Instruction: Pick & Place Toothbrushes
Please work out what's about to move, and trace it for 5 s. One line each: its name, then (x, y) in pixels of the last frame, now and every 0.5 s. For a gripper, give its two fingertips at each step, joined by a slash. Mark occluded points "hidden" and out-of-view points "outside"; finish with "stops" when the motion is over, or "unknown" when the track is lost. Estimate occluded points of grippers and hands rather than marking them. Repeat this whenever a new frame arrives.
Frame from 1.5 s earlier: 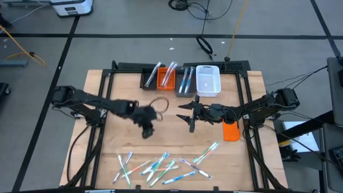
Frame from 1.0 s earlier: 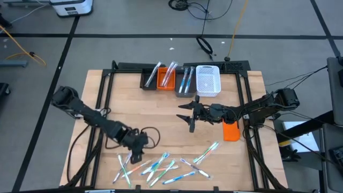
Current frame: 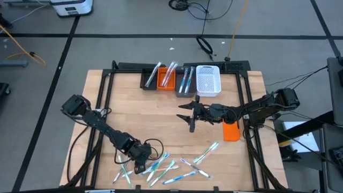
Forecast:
orange toothbrush: (136, 169) (143, 158) (150, 147) (159, 136) (170, 127) (175, 120) (179, 117) (180, 115) (182, 109) (184, 102) (184, 102)
green toothbrush: (125, 171) (128, 168) (131, 165) (133, 163) stops
robot's left gripper: (144, 161)/(144, 165) (147, 158)/(147, 158) (152, 150)/(152, 150) (165, 131)/(165, 131) (172, 122)/(172, 122) (175, 115)/(175, 115) (179, 113)/(179, 113) (175, 109)/(176, 109) (171, 108)/(172, 110) (174, 104)/(175, 107) (177, 107)/(177, 110)
robot's right gripper: (176, 114)/(178, 106) (176, 114)/(178, 106) (176, 115)/(178, 108) (177, 123)/(177, 115) (177, 124)/(177, 116) (177, 123)/(177, 116) (177, 119)/(177, 118) (177, 116)/(177, 115) (179, 107)/(179, 107) (180, 101)/(180, 101) (180, 102)/(180, 102)

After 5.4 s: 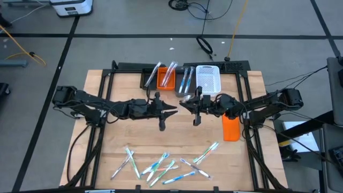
orange toothbrush: (183, 102) (183, 102) (183, 102) (183, 102) (178, 96) (166, 81) (157, 69) (155, 68) (153, 68) (153, 73) (153, 73)
robot's left gripper: (177, 108)/(178, 111) (177, 101)/(179, 110) (181, 102)/(183, 110) (182, 107)/(182, 108) (180, 105)/(180, 105) (163, 88)/(163, 88) (152, 76)/(153, 76) (149, 75)/(150, 75) (148, 78)/(149, 78) stops
robot's right gripper: (180, 102)/(180, 102) (180, 101)/(180, 101) (180, 102)/(180, 101) (180, 102)/(180, 101) (180, 100)/(180, 97) (178, 105)/(180, 96) (178, 112)/(179, 103) stops

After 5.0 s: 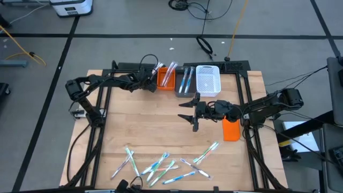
green toothbrush: (133, 163) (133, 163) (133, 163) (133, 163) (133, 163) (133, 163) (133, 163) (133, 162) (133, 160) (133, 151) (141, 138)
robot's left gripper: (147, 80)/(149, 81) (146, 79)/(152, 83) (149, 84)/(154, 89) (142, 109)/(145, 115) (135, 130)/(139, 137) (126, 147)/(132, 152) (126, 154)/(133, 157) (124, 152)/(131, 156) (125, 147)/(132, 150) (134, 143)/(135, 143) (143, 128)/(143, 128)

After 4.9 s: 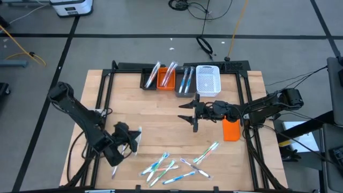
green toothbrush: (138, 142) (153, 126) (167, 113) (175, 111) (180, 110) (181, 110) (183, 106) (188, 98) (193, 89) (198, 85) (202, 84)
robot's left gripper: (141, 132)/(141, 132) (155, 117)/(155, 117) (169, 105)/(169, 106) (178, 105)/(178, 106) (180, 104)/(180, 104) (180, 104)/(180, 104) (180, 104)/(180, 105) (180, 103)/(182, 110) (180, 105)/(182, 114) stops
robot's right gripper: (178, 115)/(179, 107) (178, 115)/(179, 107) (178, 117)/(178, 109) (178, 116)/(178, 108) (178, 117)/(178, 109) (178, 115)/(178, 111) (178, 111)/(178, 110) (180, 110)/(180, 108) (191, 97)/(192, 96) (202, 80)/(203, 79) (211, 77)/(212, 77)

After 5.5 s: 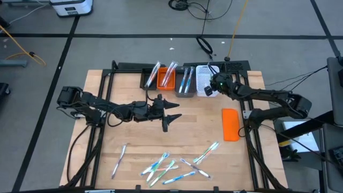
green toothbrush: (205, 152) (205, 152) (205, 152) (205, 152) (205, 152) (205, 152) (205, 152) (203, 146) (201, 137) (198, 127) (192, 116)
robot's right gripper: (210, 80)/(212, 79) (209, 80)/(212, 79) (203, 82)/(205, 81) (198, 115)/(198, 112) (208, 142)/(207, 139) (210, 148)/(209, 145) (211, 150)/(211, 147) (211, 148)/(211, 147) (207, 144)/(207, 143) (202, 129)/(202, 128) (194, 117)/(195, 117)

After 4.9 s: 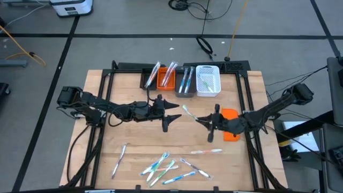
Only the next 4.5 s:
green toothbrush: (193, 116) (187, 113) (183, 111) (183, 111) (182, 110) (181, 109) (180, 106) stops
robot's left gripper: (179, 106)/(181, 115) (180, 104)/(182, 113) (180, 103)/(182, 111) (181, 109)/(181, 109) stops
robot's right gripper: (196, 119)/(196, 119) (187, 114)/(187, 114) (185, 115)/(185, 114) (185, 115)/(185, 114) (185, 115)/(185, 112) (184, 113)/(185, 107) (179, 113)/(181, 107) (175, 109)/(177, 104) (176, 107)/(176, 106) (176, 107)/(176, 107)

